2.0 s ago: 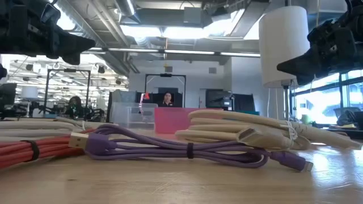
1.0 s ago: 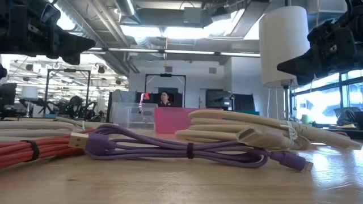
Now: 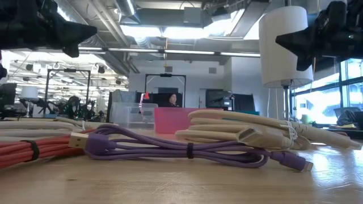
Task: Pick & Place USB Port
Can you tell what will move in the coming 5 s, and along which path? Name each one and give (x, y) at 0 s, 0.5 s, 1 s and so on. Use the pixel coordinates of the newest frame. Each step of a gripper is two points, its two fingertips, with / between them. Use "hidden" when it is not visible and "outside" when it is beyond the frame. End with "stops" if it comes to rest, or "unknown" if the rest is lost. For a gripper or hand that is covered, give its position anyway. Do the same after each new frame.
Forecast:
red coiled cable: (323, 135) (323, 135) (323, 135) (323, 135) (323, 135) (324, 134) (327, 129) (330, 124) (308, 106) (246, 68) (224, 56)
robot's left gripper: (98, 30)/(98, 30) (98, 32)/(98, 31) (97, 33)/(98, 32) (98, 39)/(98, 38) (97, 43)/(97, 43) (97, 43)/(97, 43) (97, 47)/(97, 46) stops
robot's right gripper: (275, 39)/(275, 40) (279, 22)/(278, 24) (280, 76)/(280, 78) (282, 108)/(282, 109) (261, 90)/(261, 91) (288, 116)/(287, 116) (291, 134)/(292, 134) (294, 143)/(294, 142) (312, 101)/(312, 101) (239, 67)/(239, 67) (211, 49)/(212, 49)

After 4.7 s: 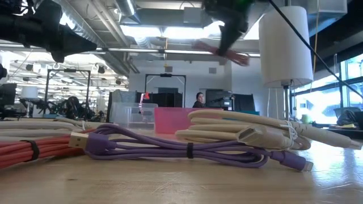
red coiled cable: (222, 53) (225, 57) (228, 60) hidden hidden hidden hidden hidden hidden hidden hidden
robot's left gripper: (97, 48)/(97, 47) (97, 48)/(97, 47) (97, 48)/(97, 48) (95, 59)/(95, 58) (95, 57)/(95, 57) (95, 56)/(95, 55) (95, 56)/(95, 55) (96, 50)/(95, 49) (93, 33)/(94, 32) (96, 35)/(96, 33) (96, 30)/(96, 28)
robot's right gripper: (219, 55)/(219, 55) (217, 55)/(218, 55) (226, 71)/(226, 71) (230, 102)/(230, 102) (225, 116)/(226, 116) (222, 125)/(226, 125) (223, 107)/(230, 106) (234, 50)/(239, 52) (262, 19)/(271, 27) (279, 18)/(295, 24) (295, 10)/(309, 25)

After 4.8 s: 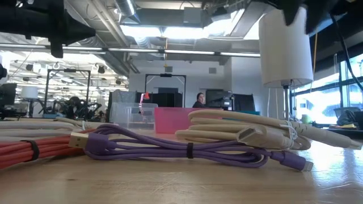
robot's left gripper: (96, 34)/(96, 32) (95, 21)/(95, 19) (96, 18)/(95, 16) (96, 18)/(96, 15) (96, 18)/(95, 15) (93, 2)/outside outside outside outside outside outside
robot's right gripper: (291, 25)/(310, 33) (318, 38)/(328, 45) outside outside outside (362, 80)/outside outside outside outside outside outside

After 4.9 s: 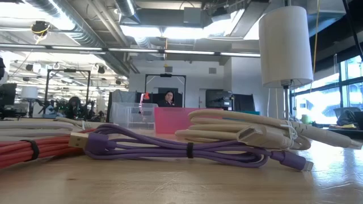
robot's left gripper: outside outside outside outside outside outside outside (151, 10)/(152, 10) (151, 58)/(151, 57) (147, 84)/(148, 84) (147, 103)/(148, 103)

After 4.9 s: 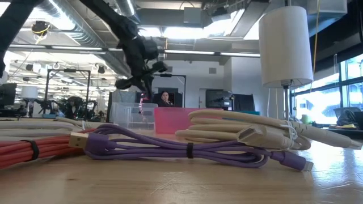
robot's left gripper: (149, 99)/(150, 99) (144, 114)/(145, 114) (143, 117)/(146, 116) (146, 96)/(152, 91) (127, 30)/(131, 23) (126, 7)/outside (129, 7)/outside (131, 5)/outside outside outside outside

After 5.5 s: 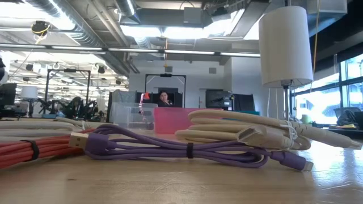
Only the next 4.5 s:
robot's left gripper: outside outside outside outside outside outside (149, 48)/(150, 48) (139, 73)/(140, 73) (144, 99)/(145, 99) (146, 107)/(146, 107)
robot's right gripper: outside outside outside outside outside outside outside/(289, 0) (289, 5)/(298, 16) (304, 18)/(311, 27) (309, 14)/(314, 24)

